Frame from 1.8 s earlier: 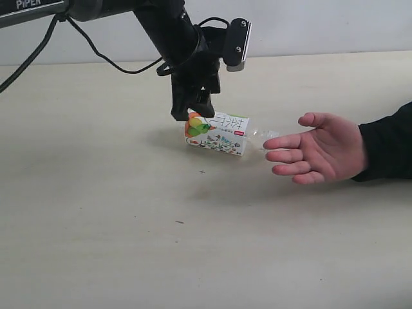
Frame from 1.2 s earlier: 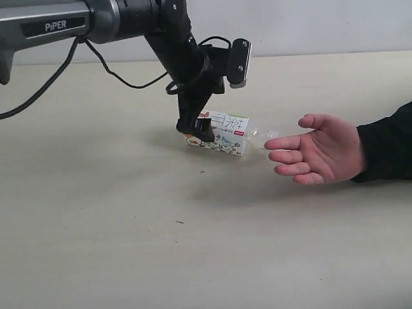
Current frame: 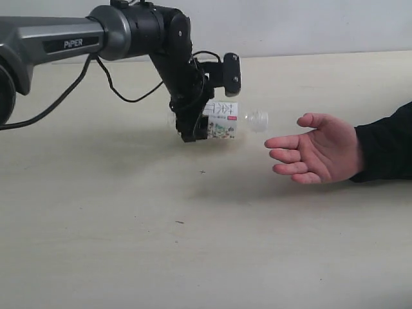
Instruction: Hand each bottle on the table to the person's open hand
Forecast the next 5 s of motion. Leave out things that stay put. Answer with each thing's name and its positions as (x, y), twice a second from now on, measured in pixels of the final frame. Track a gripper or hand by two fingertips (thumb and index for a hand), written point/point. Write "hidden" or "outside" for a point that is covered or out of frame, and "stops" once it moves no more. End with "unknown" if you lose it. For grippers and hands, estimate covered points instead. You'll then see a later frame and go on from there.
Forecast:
clear plastic bottle with fruit label: (217, 120) (289, 112) (319, 131) (318, 137) (316, 138) (318, 135) (391, 105) hidden hidden hidden hidden
person's hand: (298, 121)/(265, 144) (297, 118)/(261, 139) (298, 121)/(261, 140) (299, 122)/(264, 139) (302, 117)/(266, 132) (310, 108)/(272, 119) (386, 70)/(370, 86) outside outside outside outside
robot's left gripper: (214, 115)/(212, 145) (250, 101)/(298, 112) (320, 152)/(372, 138) (314, 165)/(361, 148) (304, 158)/(379, 138) (307, 103)/(387, 119) (339, 92)/(340, 92) (335, 89)/(335, 90) (324, 105)/(324, 105) (293, 101)/(293, 101) (219, 77)/(220, 77)

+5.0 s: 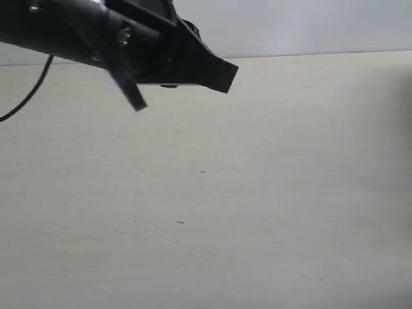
robot's left gripper: (219, 77)/(220, 77) (134, 60)/(134, 60) (133, 63)/(133, 64) (133, 63)/(133, 64) (58, 12)/(58, 12) outside stops

